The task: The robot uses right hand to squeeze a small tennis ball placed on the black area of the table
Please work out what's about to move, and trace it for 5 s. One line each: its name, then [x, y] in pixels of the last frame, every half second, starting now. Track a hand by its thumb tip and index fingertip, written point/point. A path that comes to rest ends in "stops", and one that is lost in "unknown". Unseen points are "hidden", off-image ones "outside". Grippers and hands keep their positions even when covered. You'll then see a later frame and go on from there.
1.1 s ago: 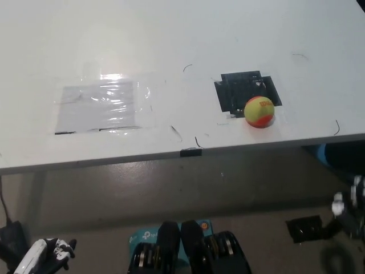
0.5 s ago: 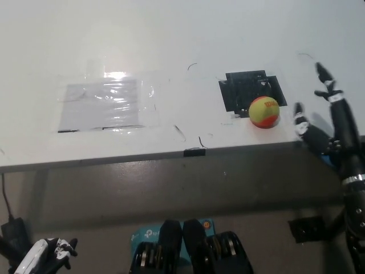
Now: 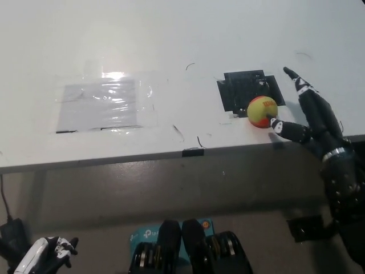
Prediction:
yellow and orange tennis ball: [262, 111] [262, 111] [262, 112] [260, 116] [256, 122] [263, 119] [270, 95] [263, 99] [264, 107] [261, 112] [260, 108]
left robot hand: [76, 239]/[76, 253] [77, 234]/[78, 248] [80, 228]/[79, 243] [82, 226]/[80, 242] [83, 224]/[82, 238] [82, 229]/[82, 242] [80, 231]/[80, 243] [80, 229]/[80, 243] [80, 230]/[80, 244] [79, 235]/[78, 249] [79, 237]/[80, 250]
right robot hand: [267, 116]/[285, 68] [253, 100]/[265, 54] [238, 115]/[254, 80] [237, 112]/[252, 88] [237, 119]/[243, 109] [244, 118]/[257, 100] [250, 91]/[265, 74] [242, 95]/[259, 78] [244, 103]/[260, 87] [242, 111]/[255, 92] [240, 110]/[249, 87]

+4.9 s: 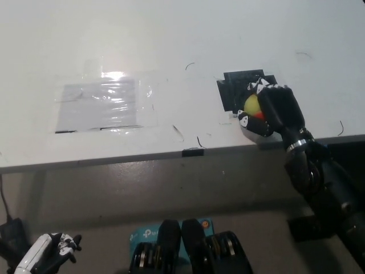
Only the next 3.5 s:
yellow and orange tennis ball: [259, 109] [263, 107] [264, 107] [265, 109] stops
left robot hand: [79, 236]/[80, 249] [80, 239]/[80, 251] [79, 239]/[80, 252] [78, 240]/[78, 254] [78, 241]/[77, 257] [79, 242]/[78, 257] [82, 242]/[81, 256] [80, 240]/[81, 254]
right robot hand: [240, 110]/[249, 87] [241, 110]/[249, 81] [237, 112]/[246, 72] [234, 113]/[243, 65] [266, 121]/[274, 79] [331, 166]/[340, 141] [343, 237]/[355, 229] [340, 237]/[354, 228]

